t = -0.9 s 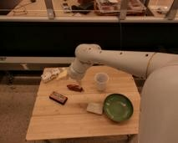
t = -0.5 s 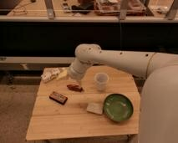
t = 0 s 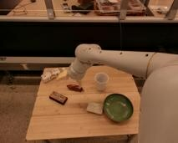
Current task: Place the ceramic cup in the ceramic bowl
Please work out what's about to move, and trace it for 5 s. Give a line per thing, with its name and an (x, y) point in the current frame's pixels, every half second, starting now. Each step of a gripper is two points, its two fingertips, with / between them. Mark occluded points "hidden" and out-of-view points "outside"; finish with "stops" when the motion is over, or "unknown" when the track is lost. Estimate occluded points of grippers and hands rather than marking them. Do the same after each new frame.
white cup: (102, 82) (102, 82) (102, 82) (102, 82) (102, 82) (102, 82) (102, 82) (102, 81) (102, 79) (107, 79) (115, 93)
robot's right gripper: (77, 87)/(58, 82) (77, 87)/(58, 82) (77, 86)/(58, 82) (90, 78)/(71, 75) (97, 76)/(79, 74) (100, 79)/(82, 77) (102, 80)/(85, 79) (98, 82)/(89, 82) (94, 80)/(93, 80) (100, 75)/(99, 75) (105, 91)/(104, 91)

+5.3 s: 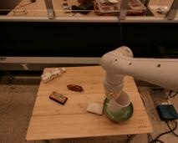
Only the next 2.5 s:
white cup: (119, 102) (123, 102) (124, 103) (123, 102) (125, 104) (125, 103)
robot's right gripper: (111, 98)/(109, 98) (115, 98)/(113, 98) (117, 99)/(115, 99) (115, 98)/(114, 98) (124, 103)/(111, 98) (127, 102)/(107, 94)

